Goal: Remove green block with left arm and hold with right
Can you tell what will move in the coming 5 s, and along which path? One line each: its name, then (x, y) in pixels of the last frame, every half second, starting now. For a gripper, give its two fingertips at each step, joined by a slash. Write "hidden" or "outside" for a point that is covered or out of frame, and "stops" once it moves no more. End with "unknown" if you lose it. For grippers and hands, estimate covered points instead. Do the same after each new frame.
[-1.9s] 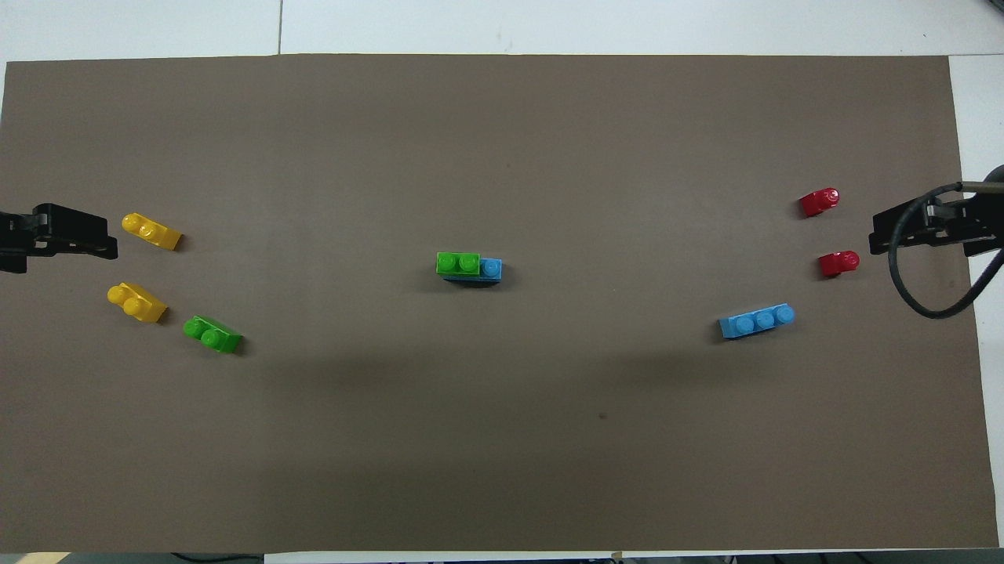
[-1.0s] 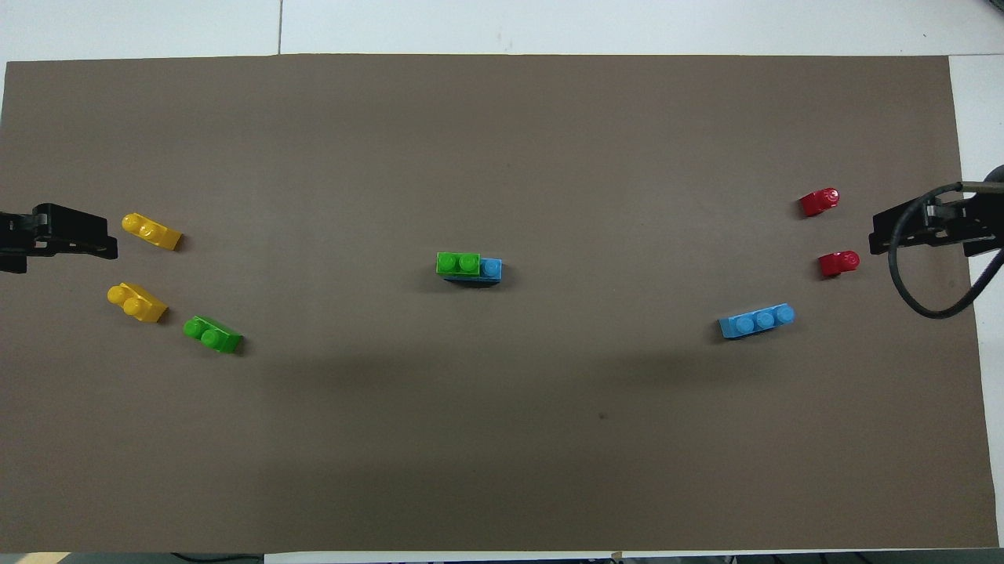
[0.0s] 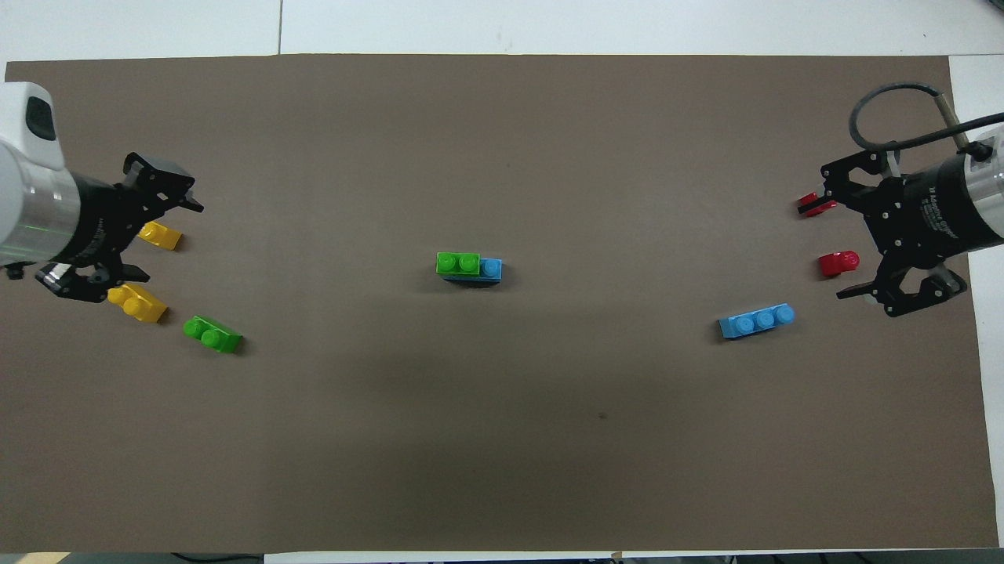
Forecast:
robot's left gripper: (189, 205)/(138, 269) (286, 222)/(268, 296) (361, 232)/(358, 301) (409, 231)/(414, 294) (422, 227)/(430, 287) (438, 229)/(445, 287) stops
robot's right gripper: (843, 288)/(807, 211) (768, 283)/(757, 206) (722, 277)/(723, 206) (660, 284)/(667, 216) (608, 296)/(614, 232) (588, 298)/(590, 237) (560, 301)/(561, 242) (535, 300)/(536, 244) (515, 302)/(516, 247) (505, 305)/(505, 251) (492, 306)/(493, 252)

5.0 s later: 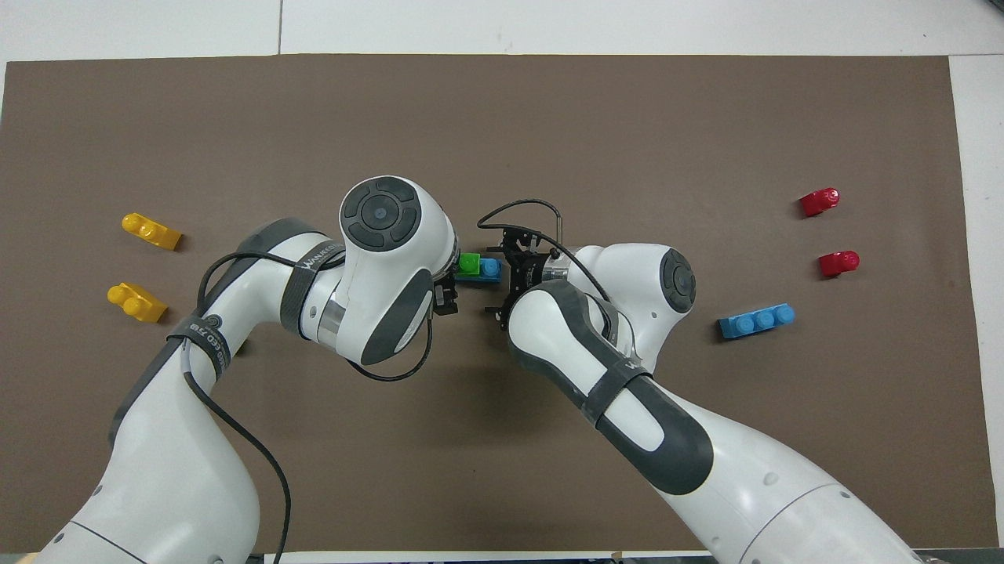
green block: (458, 263) (458, 263) (458, 263) (456, 263) (455, 261) (446, 253) (352, 248) (261, 250) (236, 251) (228, 252) (225, 251)
long blue block: (471, 271) (471, 271) (471, 269) (467, 267) (466, 265) (465, 264) (484, 239) (566, 200) (699, 212) (738, 228) (724, 233)
robot's left gripper: (440, 235)/(449, 291) (440, 236)/(449, 291) (440, 235)/(449, 291) (440, 236)/(450, 289) (443, 248)/(446, 271) (424, 241)/(427, 264) (333, 235)/(330, 259) (241, 235)/(232, 257) (226, 237)/(216, 257) (229, 235)/(219, 253) (215, 234)/(204, 251)
robot's right gripper: (491, 306)/(492, 251) (489, 303)/(491, 249) (486, 279)/(490, 254) (483, 276)/(486, 256) (483, 275)/(486, 255) (482, 274)/(485, 254) (486, 260)/(489, 240) (615, 203)/(616, 181) (753, 229)/(751, 207) (749, 237)/(746, 217) (730, 244)/(727, 224)

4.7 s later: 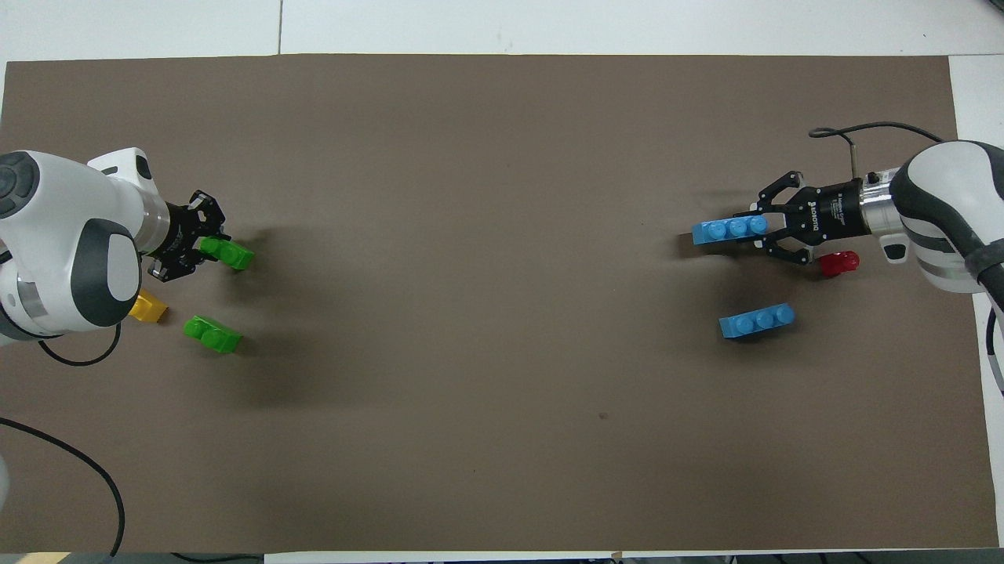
long blue block: (730, 230) (720, 235) (711, 240) stops
robot's left gripper: (222, 235)/(211, 253) (216, 232)/(204, 249) (227, 222)/(195, 264) (193, 214)/(152, 261) (139, 233)/(67, 262) (126, 247)/(44, 263) (118, 257)/(34, 264) (114, 249)/(29, 256) stops
robot's right gripper: (738, 238)/(736, 218) (726, 247)/(723, 227) (719, 248)/(715, 226) (731, 248)/(721, 197) (758, 243)/(742, 187) (813, 233)/(775, 184) (922, 238)/(850, 209) (968, 270)/(880, 265) (955, 270)/(869, 266) (963, 270)/(875, 267) (975, 258)/(884, 256)

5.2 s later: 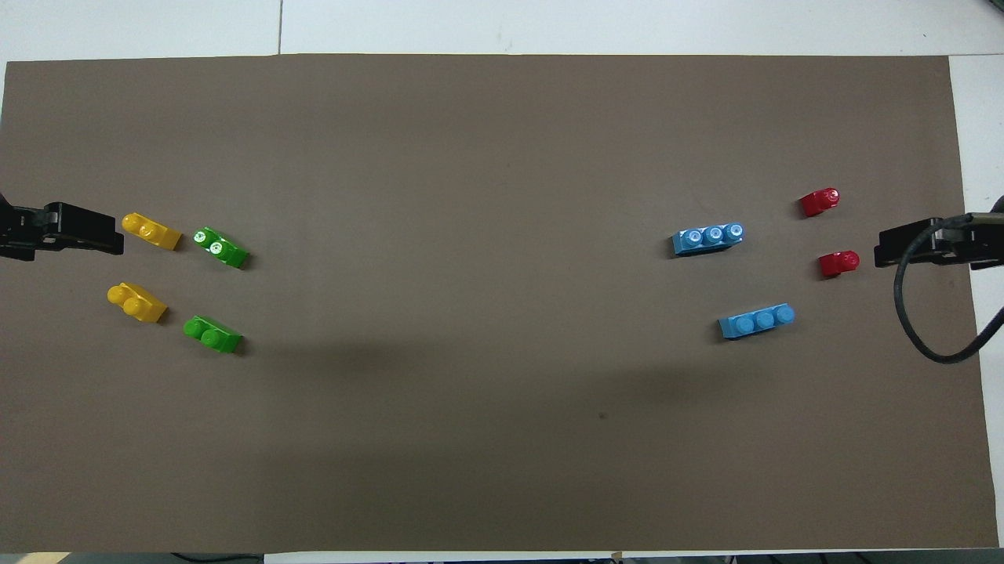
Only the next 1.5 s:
robot's right gripper: (973, 258)/(883, 256) (945, 254)/(855, 256) (952, 253)/(863, 254) (961, 254)/(872, 253)

